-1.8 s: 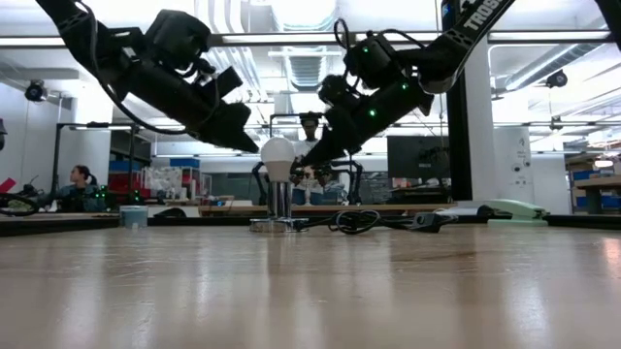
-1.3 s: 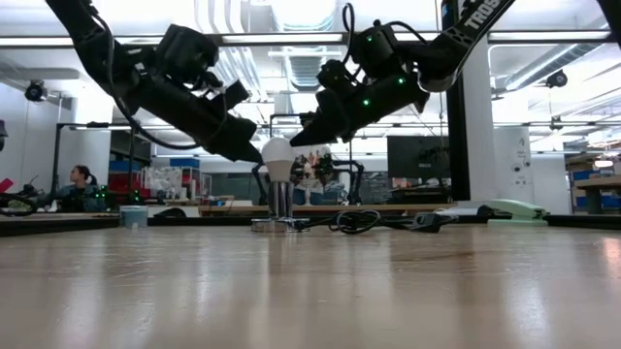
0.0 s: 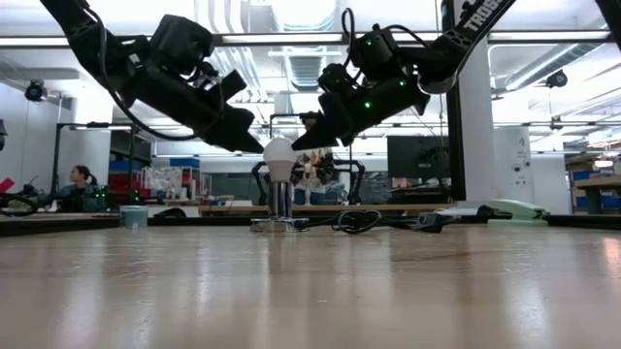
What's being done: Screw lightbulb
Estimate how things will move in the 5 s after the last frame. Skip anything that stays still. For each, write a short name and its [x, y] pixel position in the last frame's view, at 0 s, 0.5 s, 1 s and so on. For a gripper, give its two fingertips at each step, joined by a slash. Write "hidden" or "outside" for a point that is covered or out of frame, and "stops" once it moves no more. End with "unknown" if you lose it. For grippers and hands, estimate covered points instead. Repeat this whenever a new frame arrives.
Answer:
robot's left gripper: [264, 151]/[264, 151] [271, 149]/[271, 149] [259, 149]/[259, 149] [270, 158]/[270, 158] [267, 158]/[267, 158] [257, 133]/[257, 133] [243, 150]/[243, 150] [249, 146]/[249, 146] [266, 154]/[266, 154] [257, 164]/[257, 164] [271, 156]/[271, 156]
robot's right gripper: [292, 146]/[292, 146] [301, 158]/[301, 158] [294, 151]/[295, 151] [295, 151]/[295, 151] [297, 146]/[297, 146] [269, 27]/[269, 27] [303, 108]/[303, 108] [315, 133]/[315, 133] [308, 171]/[308, 171] [296, 159]/[296, 159] [294, 154]/[294, 154]

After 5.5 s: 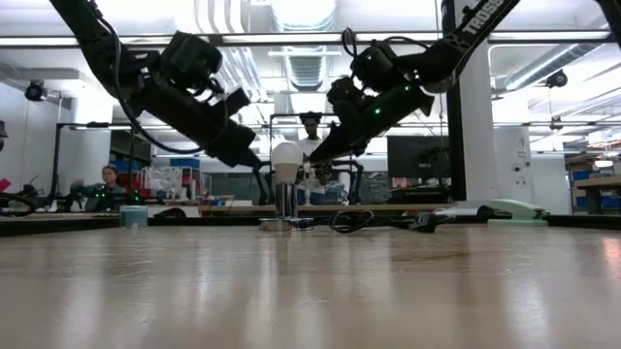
robot's left gripper: [263, 165]/[263, 165] [267, 157]/[267, 157] [267, 162]/[267, 162] [270, 153]/[270, 153] [276, 149]/[276, 149] [261, 166]/[261, 166] [274, 163]/[274, 163] [269, 156]/[269, 156] [255, 162]/[255, 162] [262, 154]/[262, 154] [278, 156]/[278, 156]
robot's right gripper: [309, 159]/[309, 159] [286, 93]/[286, 93] [289, 100]/[289, 100] [304, 123]/[304, 123] [307, 125]/[307, 125] [311, 138]/[311, 138] [312, 140]/[312, 140] [304, 71]/[304, 71] [325, 126]/[325, 126] [322, 142]/[322, 142] [310, 136]/[310, 136]

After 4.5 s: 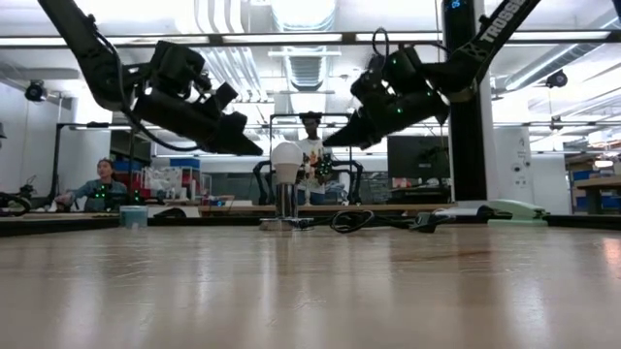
white light bulb: [286, 164] [287, 164] [287, 164] [289, 164] [290, 164] [293, 164] [296, 165] stops
chrome lamp socket base: [286, 209] [286, 209] [286, 209] [290, 209] [290, 209] [293, 209] [296, 209] stops
black power cord: [376, 222] [376, 222] [376, 222] [379, 222] [381, 222] [382, 222] [385, 222] [390, 222] stops
robot's left gripper: [262, 154]/[262, 154] [278, 156]/[278, 156] [279, 159]/[279, 159] [280, 163]/[280, 163] [271, 162]/[271, 162] [272, 152]/[272, 152] [284, 164]/[284, 164] [274, 174]/[274, 174] stops
robot's right gripper: [322, 142]/[322, 142] [310, 136]/[310, 136] [297, 151]/[297, 151] [298, 158]/[298, 158] [308, 170]/[308, 170] [298, 151]/[298, 151] [304, 160]/[304, 160] [319, 182]/[319, 182] [324, 174]/[324, 174] [315, 164]/[319, 169] [307, 160]/[316, 168]

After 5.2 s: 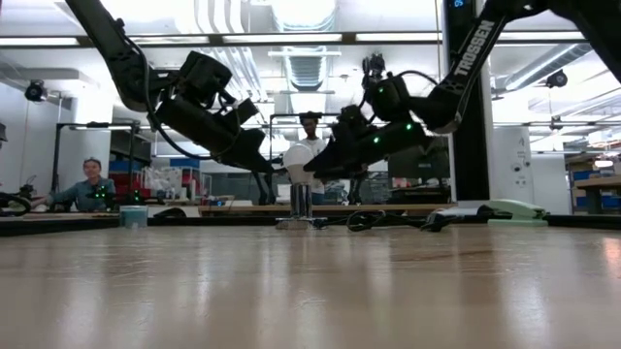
white light bulb: [300, 166] [300, 166] [299, 160] [307, 159] [349, 176] [380, 198] [395, 207] [400, 209] stops
robot's left gripper: [274, 172]/[274, 172] [273, 172]/[273, 172] [273, 173]/[273, 173] [272, 171]/[272, 171] [263, 131]/[263, 131] [224, 143]/[224, 143] [221, 154]/[221, 154] [222, 156]/[222, 156] [189, 167]/[189, 167] [162, 193]/[166, 194] [139, 194]/[155, 203]
robot's right gripper: [304, 167]/[312, 174] [286, 175]/[296, 181] [290, 176]/[294, 178] [290, 156]/[294, 159] [341, 181]/[346, 183] [393, 215]/[397, 214] [406, 226]/[410, 223] [404, 226]/[410, 222] [396, 186]/[403, 185] [393, 169]/[402, 168] [392, 178]/[401, 177]

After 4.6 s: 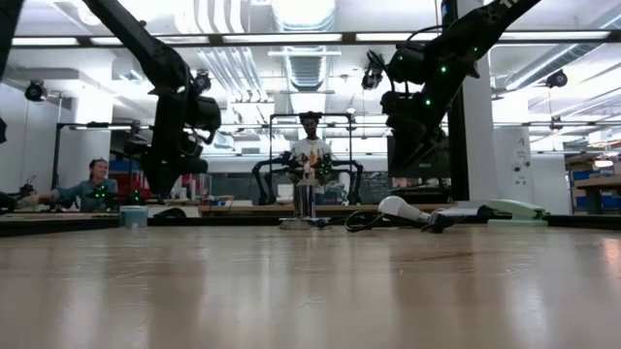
light blue tape roll: [134, 216] [134, 216] [136, 216] [146, 216] [155, 216] [162, 216] [162, 216] [163, 216] [169, 216] [179, 217] [191, 217]
robot's left gripper: [157, 195]/[164, 198] [137, 194]/[154, 204] [130, 199]/[148, 208] [129, 212]/[147, 220] [156, 206]/[171, 208] [163, 190]/[179, 195] [159, 203]/[179, 210] [158, 210]/[175, 217] [162, 209]/[178, 214] [176, 209]/[190, 213] [185, 209]/[198, 213]
robot's right gripper: [393, 170]/[401, 170] [392, 181]/[401, 180] [392, 187]/[401, 185] [392, 186]/[400, 185] [392, 186]/[400, 185] [391, 186]/[400, 185] [391, 186]/[399, 185] [391, 186]/[399, 185] [393, 187]/[402, 185] [444, 194]/[456, 188] [491, 197]/[503, 186]

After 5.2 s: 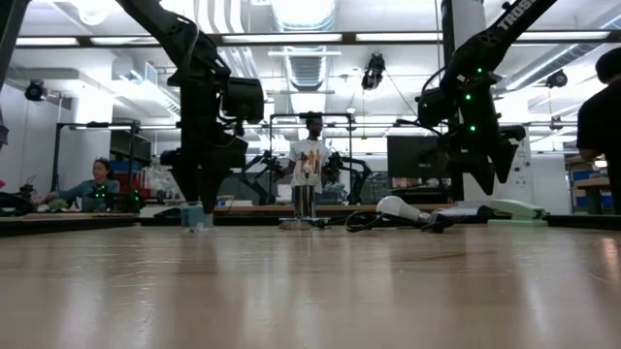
robot's left gripper: [193, 209]/[207, 213] [208, 186]/[227, 187] [213, 175]/[232, 176] [216, 173]/[228, 179] [216, 173]/[217, 173] [221, 126]/[221, 126] [197, 92]/[197, 92] [190, 92]/[190, 92] [188, 94]/[188, 94] [189, 96]/[189, 96] [192, 109]/[192, 109]
robot's right gripper: [490, 195]/[503, 185] [483, 195]/[496, 185] [410, 181]/[424, 180] [378, 183]/[385, 186] [354, 165]/[356, 166] [335, 123]/[335, 123] [385, 51]/[385, 51] [453, 16]/[453, 16] outside outside outside

